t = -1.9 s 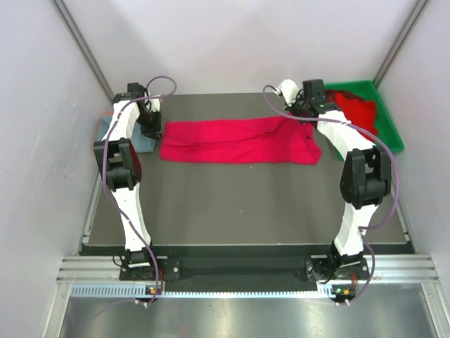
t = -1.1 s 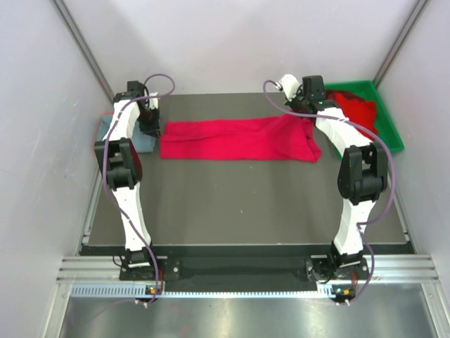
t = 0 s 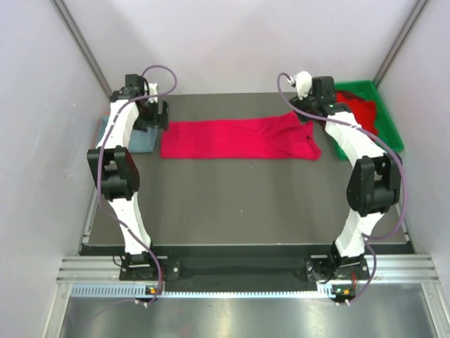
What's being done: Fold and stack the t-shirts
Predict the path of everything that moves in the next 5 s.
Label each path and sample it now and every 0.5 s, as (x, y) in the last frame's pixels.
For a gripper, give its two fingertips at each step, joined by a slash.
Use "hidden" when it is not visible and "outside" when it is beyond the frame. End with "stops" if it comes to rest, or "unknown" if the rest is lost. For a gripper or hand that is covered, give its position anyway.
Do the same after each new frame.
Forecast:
robot's left gripper: (149, 131)/(168, 130) (164, 156)/(180, 153) (164, 156)/(180, 154) (164, 156)/(180, 154) (163, 156)/(179, 154) (162, 156)/(178, 154) (162, 156)/(177, 155) (161, 156)/(176, 155) (158, 139)/(174, 138) (162, 138)/(176, 138) (171, 138)/(171, 138)
robot's right gripper: (303, 115)/(317, 107) (311, 149)/(324, 145) (308, 148)/(317, 146) (306, 150)/(314, 149) (309, 151)/(315, 150) (310, 151)/(314, 151) (313, 152)/(313, 152) (316, 153)/(319, 153) (317, 126)/(327, 126) (306, 125)/(315, 125) (305, 130)/(315, 129)

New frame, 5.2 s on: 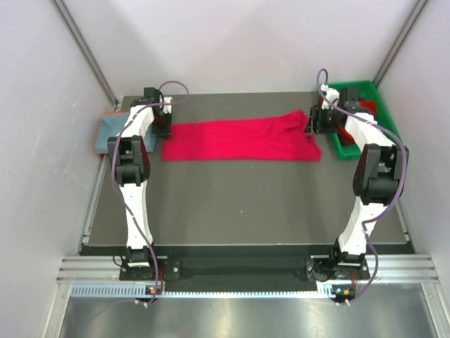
crimson t-shirt: (243, 139) (243, 143) (240, 147) (238, 151) (235, 154) (235, 154) (235, 154) (233, 154) stops
robot's left gripper: (171, 140)/(171, 140) (170, 154)/(170, 154) (166, 161)/(166, 161) (168, 175)/(168, 175) (155, 169)/(164, 171) (170, 164)/(174, 164) (175, 162)/(179, 163) (174, 170)/(178, 170) (180, 184)/(184, 185) (173, 154)/(178, 156) (167, 167)/(176, 169)
robot's right gripper: (305, 132)/(314, 132) (298, 145)/(308, 145) (297, 142)/(307, 141) (291, 131)/(301, 130) (291, 126)/(301, 124) (287, 128)/(297, 128) (283, 144)/(293, 144) (281, 134)/(290, 134) (279, 127)/(289, 128) (285, 126)/(296, 127) (293, 126)/(304, 127)

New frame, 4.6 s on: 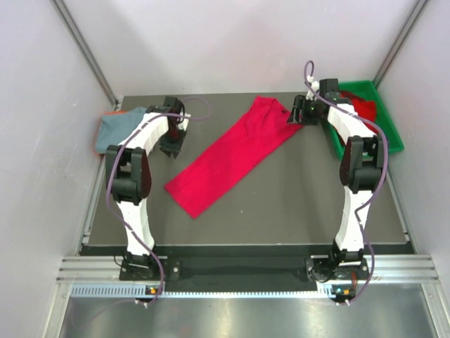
crimson t-shirt: (231, 156) (231, 156) (231, 156) (231, 158) (235, 162) (239, 164) (243, 167) stops
robot's left gripper: (171, 157)/(176, 158) (168, 170)/(177, 171) (172, 184)/(180, 184) (177, 192)/(177, 192) (190, 208)/(190, 208) (201, 217)/(201, 217) (213, 224)/(213, 224) (216, 224)/(216, 224) (219, 209)/(227, 216) (212, 186)/(220, 193) (219, 192)/(226, 198)
robot's right gripper: (288, 123)/(299, 124) (293, 128)/(304, 129) (292, 130)/(303, 132) (286, 126)/(295, 129) (281, 118)/(284, 119) (277, 111)/(280, 112) (283, 105)/(285, 105) (288, 110)/(297, 112) (283, 112)/(293, 115) (264, 121)/(274, 123) (259, 125)/(268, 127)

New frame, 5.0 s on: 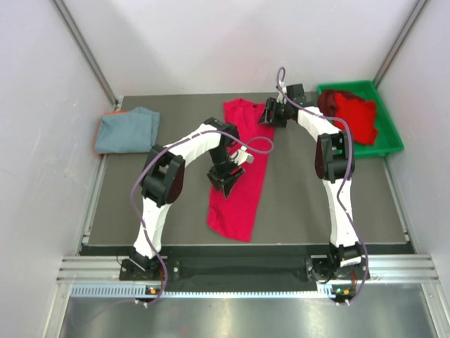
crimson t-shirt: (244, 168) (244, 168) (243, 168) (243, 168) (243, 168) (243, 168) (243, 168) (244, 166) (245, 162) stops
robot's left gripper: (219, 192)/(227, 198) (219, 187)/(227, 193) (219, 178)/(227, 185) (212, 174)/(221, 181) (210, 174)/(219, 182) (208, 172)/(217, 178) (207, 166)/(216, 172) (207, 165)/(216, 171) (206, 167)/(215, 173) (203, 173)/(214, 179) (201, 186)/(216, 188)
robot's right gripper: (258, 124)/(268, 126) (260, 112)/(270, 113) (269, 112)/(279, 114) (269, 123)/(276, 125) (269, 125)/(269, 126) (266, 124)/(272, 125) (270, 127)/(276, 129) (273, 131)/(273, 131) (274, 125)/(274, 125) (278, 118)/(278, 118) (280, 138)/(290, 139)

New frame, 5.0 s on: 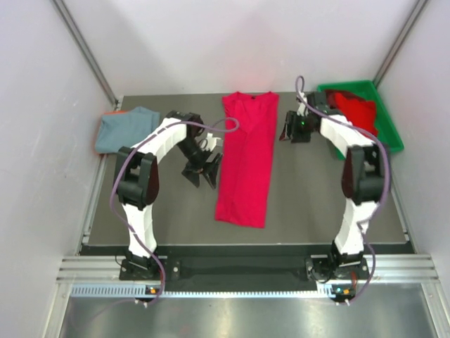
crimson t-shirt: (247, 159) (247, 159) (247, 159) (247, 159) (247, 159) (247, 159) (247, 156) (248, 150) (249, 141) (249, 137) (249, 134)
robot's left gripper: (200, 187)/(215, 188) (203, 205)/(216, 203) (207, 206)/(219, 205) (213, 212)/(225, 212) (215, 213)/(225, 213) (216, 218)/(221, 218) (219, 215)/(219, 215) (222, 197)/(222, 197) (232, 173)/(232, 173) (230, 146)/(230, 146) (224, 138)/(234, 138)
robot's right gripper: (281, 140)/(291, 142) (271, 210)/(280, 213) (271, 220)/(279, 222) (263, 222)/(269, 224) (256, 219)/(262, 221) (261, 222)/(262, 222) (265, 218)/(265, 218) (275, 194)/(275, 194) (272, 168)/(272, 168) (269, 139)/(269, 139) (267, 140)/(277, 140)

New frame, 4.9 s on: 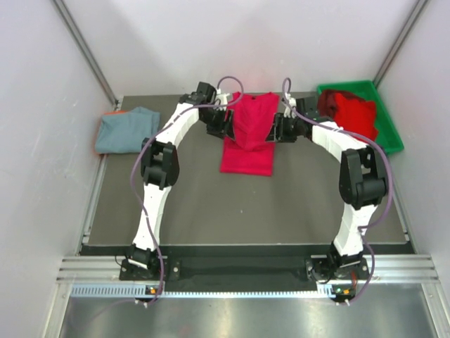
robot's left gripper: (225, 138)/(234, 139) (225, 128)/(235, 127) (230, 154)/(238, 152) (230, 162)/(237, 160) (230, 165)/(237, 162) (228, 170)/(236, 167) (219, 154)/(233, 150) (216, 167)/(227, 161) (217, 167)/(227, 161) (221, 170)/(230, 163) (221, 171)/(229, 166)
robot's right gripper: (267, 140)/(275, 140) (263, 123)/(273, 123) (244, 143)/(253, 145) (240, 148)/(248, 150) (241, 152)/(250, 154) (239, 124)/(248, 124) (259, 123)/(269, 124) (265, 165)/(274, 169) (264, 169)/(273, 174) stops

